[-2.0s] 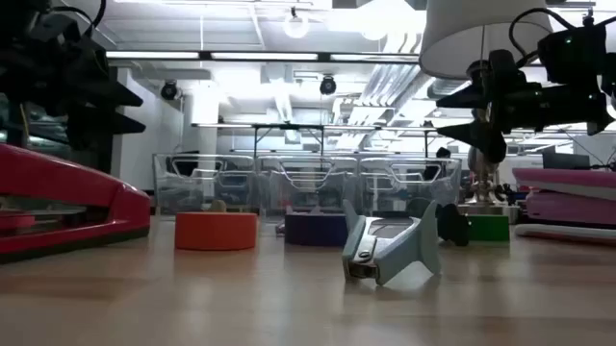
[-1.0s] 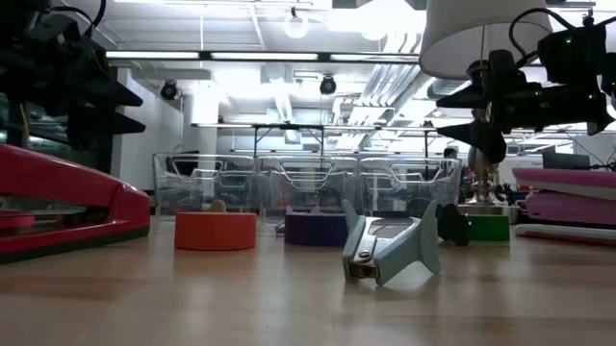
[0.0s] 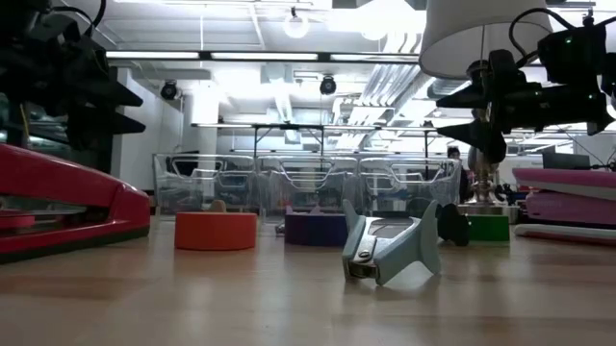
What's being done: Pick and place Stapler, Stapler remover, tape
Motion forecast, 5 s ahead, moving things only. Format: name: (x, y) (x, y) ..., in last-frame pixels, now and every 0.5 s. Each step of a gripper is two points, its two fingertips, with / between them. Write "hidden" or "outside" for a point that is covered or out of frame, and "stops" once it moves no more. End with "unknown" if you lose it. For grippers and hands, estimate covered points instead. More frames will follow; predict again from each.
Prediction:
robot's right gripper: (433, 108)/(435, 133) (433, 108)/(435, 133) (434, 108)/(435, 133) (433, 108)/(435, 133) (433, 109)/(436, 135) (435, 104)/(436, 138) (418, 87)/(422, 122) (452, 105)/(475, 129) (520, 108)/(551, 123) (570, 127)/(602, 138) (545, 142)/(581, 151)

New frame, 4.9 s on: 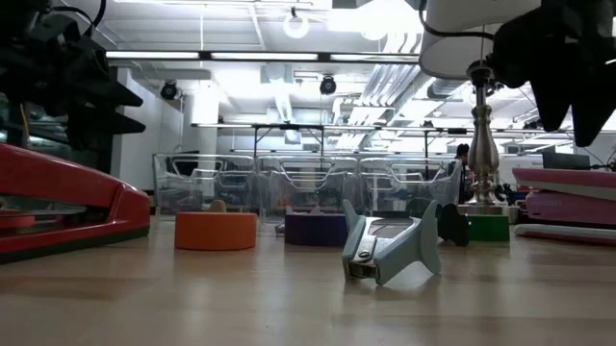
pink stapler: (576, 205) (576, 205) (576, 205) (576, 205) (576, 205) (546, 179) (497, 136) (437, 111) (389, 133) (388, 181) (387, 193)
robot's right gripper: (554, 135)/(586, 147) (538, 146)/(573, 154) (554, 161)/(590, 170) (574, 194)/(611, 205) (604, 213)/outside (610, 214)/outside (532, 149)/(549, 158) (420, 106)/(433, 113) (376, 136)/(389, 140) (375, 177)/(388, 180) (373, 188)/(388, 193)

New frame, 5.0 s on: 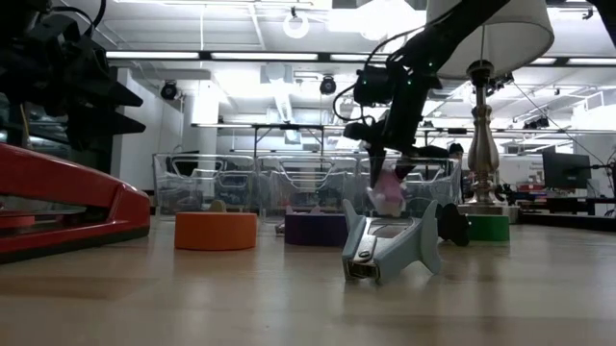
green tape roll: (484, 228) (484, 228) (484, 228) (484, 228) (484, 228) (484, 228) (484, 228) (484, 228) (480, 221) (460, 187) (406, 127)
robot's right gripper: (373, 188)/(388, 193) (369, 187)/(387, 193) (365, 161)/(385, 169) (369, 121)/(388, 133) (404, 111)/(412, 125) (469, 129)/(458, 146) (521, 190)/(489, 193) (514, 217)/(477, 212) (516, 244)/(483, 238) (499, 235)/(494, 234) (410, 136)/(407, 136)

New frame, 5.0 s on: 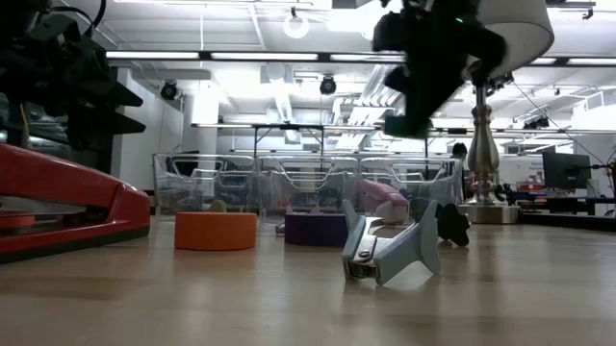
green tape roll: (406, 127) (340, 121) (307, 160) (301, 177) (295, 195) (289, 213) stops
robot's right gripper: (410, 136)/(407, 136) (327, 122)/(329, 123) (293, 159)/(296, 161) (283, 189)/(288, 191) (283, 190)/(292, 193) (279, 175)/(294, 182) (297, 125)/(307, 133) (313, 94)/(318, 106) (316, 86)/(322, 102) (314, 143)/(331, 160) (311, 190)/(338, 200)

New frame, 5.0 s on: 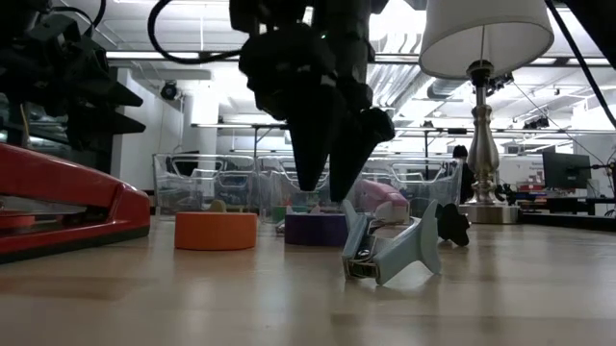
purple tape roll: (317, 229) (317, 229) (317, 229) (317, 229) (316, 229) (315, 229) (315, 211) (304, 144) (287, 121) (294, 131) (295, 156)
robot's right gripper: (311, 190)/(338, 200) (307, 196)/(324, 205) (318, 195)/(317, 204) (323, 208)/(312, 212) (321, 233)/(312, 230) (316, 242)/(312, 237) (315, 236)/(315, 236) (297, 142)/(299, 144) (275, 117)/(277, 119) (286, 132)/(287, 133) (284, 155)/(287, 156)

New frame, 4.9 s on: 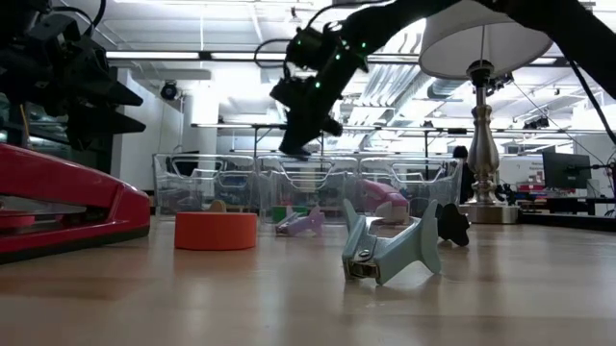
purple tape roll: (295, 152) (295, 171) (295, 187) (293, 190) (284, 199) stops
robot's right gripper: (283, 150)/(286, 151) (284, 171)/(288, 172) (282, 186)/(286, 188) (278, 184)/(284, 188) (276, 173)/(284, 180) (279, 142)/(290, 151) (284, 115)/(294, 125) (282, 108)/(301, 122) (280, 112)/(282, 128) (213, 183)/(207, 186) (233, 236)/(225, 231)

